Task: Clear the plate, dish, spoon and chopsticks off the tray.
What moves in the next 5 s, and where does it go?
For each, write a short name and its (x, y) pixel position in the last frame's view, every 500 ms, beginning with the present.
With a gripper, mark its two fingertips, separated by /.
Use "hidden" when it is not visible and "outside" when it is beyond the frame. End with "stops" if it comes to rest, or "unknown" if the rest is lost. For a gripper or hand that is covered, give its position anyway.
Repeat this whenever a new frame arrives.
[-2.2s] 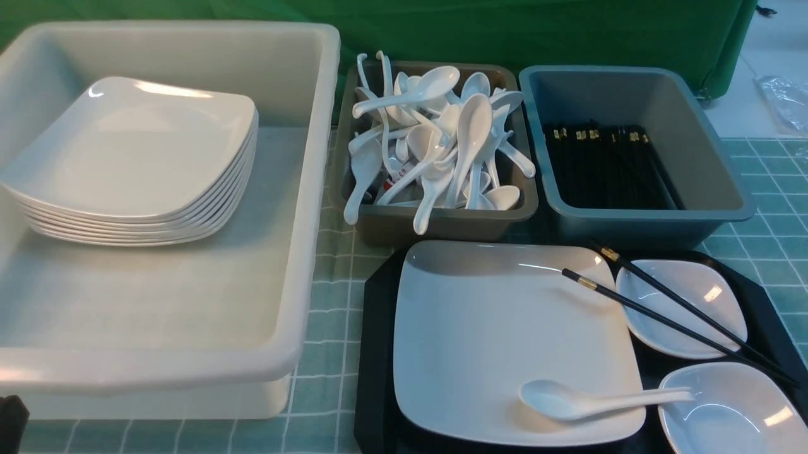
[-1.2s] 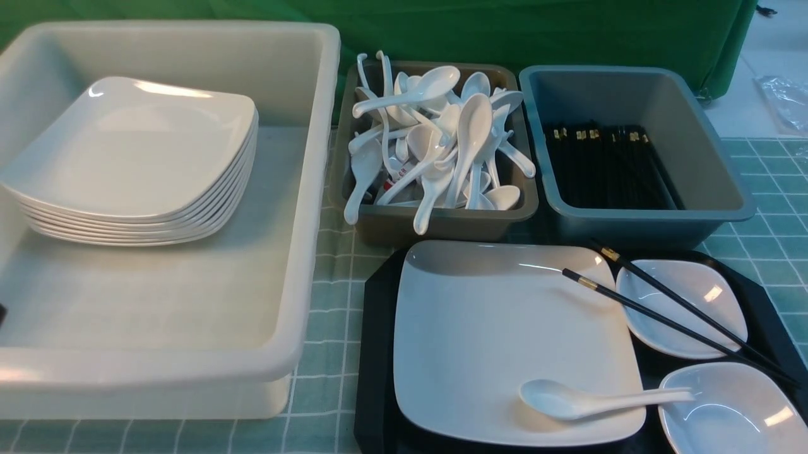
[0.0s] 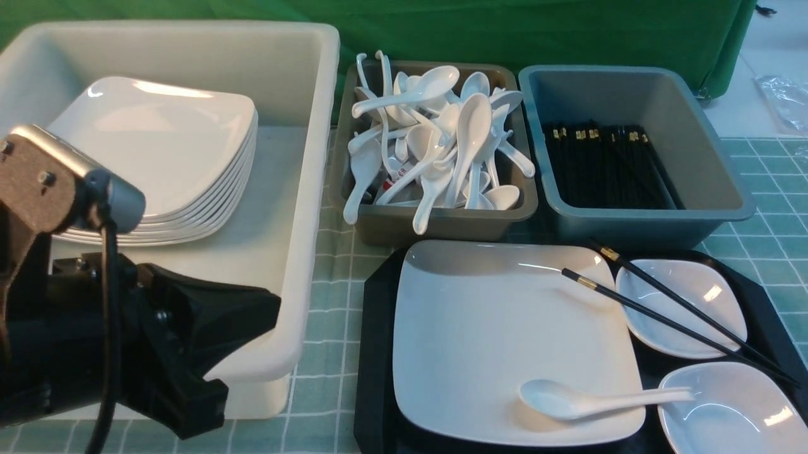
black chopstick: (679, 327) (679, 327) (679, 327) (679, 323) (683, 319) (692, 324) (664, 151) (612, 125) (599, 163) (598, 172) (598, 172)
black chopstick: (694, 311) (694, 311) (694, 311) (694, 311) (694, 311) (695, 320) (666, 150) (615, 125) (591, 163) (588, 172) (588, 172)
robot's left gripper: (265, 310)/(267, 312) (231, 323)/(233, 325) (210, 324)/(212, 326) (210, 324)/(211, 326) (210, 324)/(211, 326) (210, 326)/(212, 328) (199, 264)/(201, 266) (202, 241)/(204, 243) (204, 249)/(206, 251) (223, 292)/(225, 295) (231, 314)/(233, 317)
robot's right gripper: outside (715, 305)/(735, 291) (667, 330)/(705, 299) (653, 331)/(688, 300) (657, 321)/(681, 299) (669, 321)/(676, 313) (629, 166)/(639, 158) (607, 78)/(622, 80) (656, 109)/(689, 104) (654, 369)/(674, 328) (606, 424)/(617, 376)

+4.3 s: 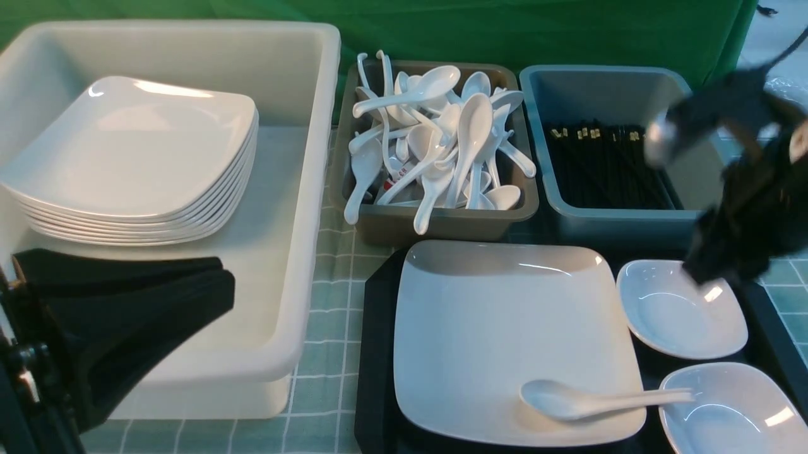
white soup spoon: (596, 400) (596, 400) (593, 392) (559, 261) (526, 172) (496, 146) (478, 131) stops
small white dish: (735, 415) (735, 415) (735, 415) (739, 422) (741, 426) (741, 426) (741, 426) (741, 426) (741, 426) hidden (553, 161)
robot's left gripper: (221, 288)/(223, 290) (228, 306)/(230, 309) (231, 315)/(233, 318) (231, 315)/(233, 318) (206, 254)/(208, 257) (206, 257)/(208, 260) (206, 260)/(208, 262) (249, 321)/(250, 324) (248, 319)/(249, 322) (248, 320)/(249, 322) (232, 306)/(233, 308)
robot's right gripper: (687, 285)/(708, 265) (614, 405)/(628, 356) (599, 412)/(607, 368) (603, 383)/(606, 372) (496, 104)/(503, 101) (479, 130)/(497, 132) (515, 116)/(543, 112) (685, 372)/(707, 358) outside/(714, 452) outside (680, 343)/(686, 338)

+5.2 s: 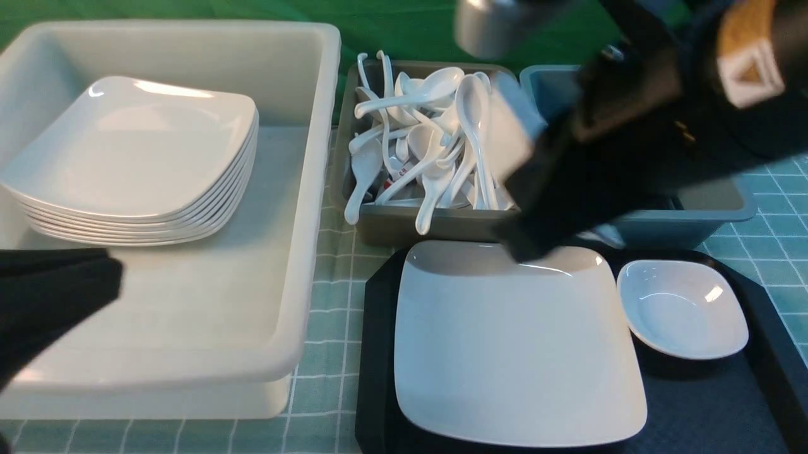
small white dish: (553, 161) (202, 208) (217, 280) (207, 304) (203, 314) stops
small white dish: (682, 309) (682, 309) (682, 309) (682, 309) (682, 309) (682, 309) (682, 309) (684, 312) (622, 306) (326, 248) (208, 245)
robot's left gripper: (117, 275)/(120, 277) outside outside outside outside (89, 366)/(91, 369) (95, 378)/(97, 381) (95, 379)/(97, 383) (89, 376)/(91, 379) outside outside
robot's right gripper: (513, 190)/(520, 184) (164, 238)/(169, 232) (178, 303)/(183, 297) (191, 333)/(220, 297) (272, 171)/(282, 160) (696, 381)/(720, 352) (662, 374)/(680, 340) (651, 361)/(659, 340) (638, 310)/(642, 305) (219, 217)/(224, 209) (155, 288)/(159, 282)

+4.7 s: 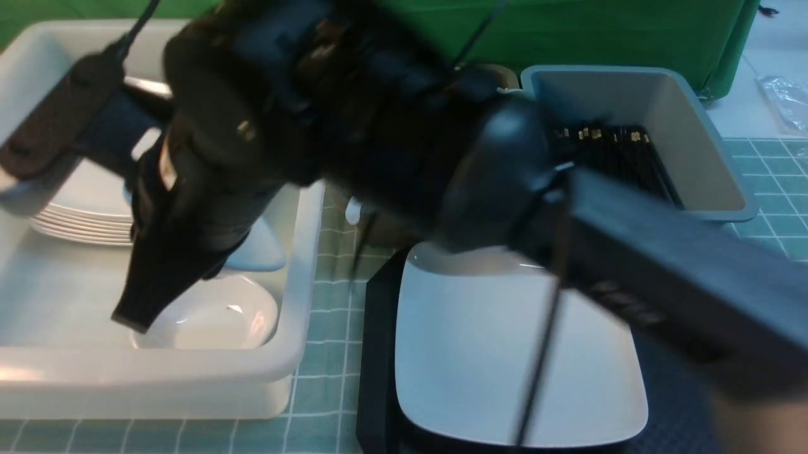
small white dish: (207, 224) (208, 259) (209, 293) (209, 301) stops
large white square plate: (518, 344) (518, 344) (518, 344) (518, 344) (518, 344) (518, 344) (518, 345) (521, 346) (525, 348) (541, 314) (408, 188)
robot's left gripper: outside outside outside outside (301, 391)/(302, 394) (426, 419)/(422, 443) (429, 395)/(408, 447) (413, 386)/(402, 415) (438, 400)/(435, 412) (478, 412)/(477, 416) (327, 203)/(328, 209)
robot's right gripper: (169, 258)/(174, 251) (159, 309)/(162, 302) (154, 332)/(175, 294) (187, 213)/(214, 175) (556, 280)/(560, 276) (791, 445)/(795, 440) outside outside outside outside outside

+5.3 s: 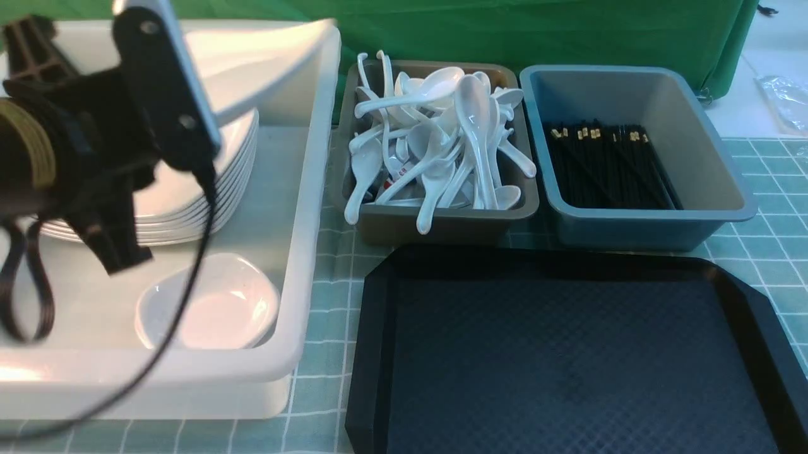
large white square plate: (177, 78) (114, 141) (124, 149) stops
robot's left gripper: (147, 137)/(149, 141) (128, 169)/(129, 172) (141, 173)/(159, 204) (141, 83)/(191, 109) (26, 211)/(28, 212) outside outside outside outside outside outside
robot's right gripper: outside (783, 238)/(785, 236) (785, 247)/(788, 244) (785, 248)/(788, 245) (784, 248)/(789, 244) (781, 252)/(790, 244) outside outside outside stops

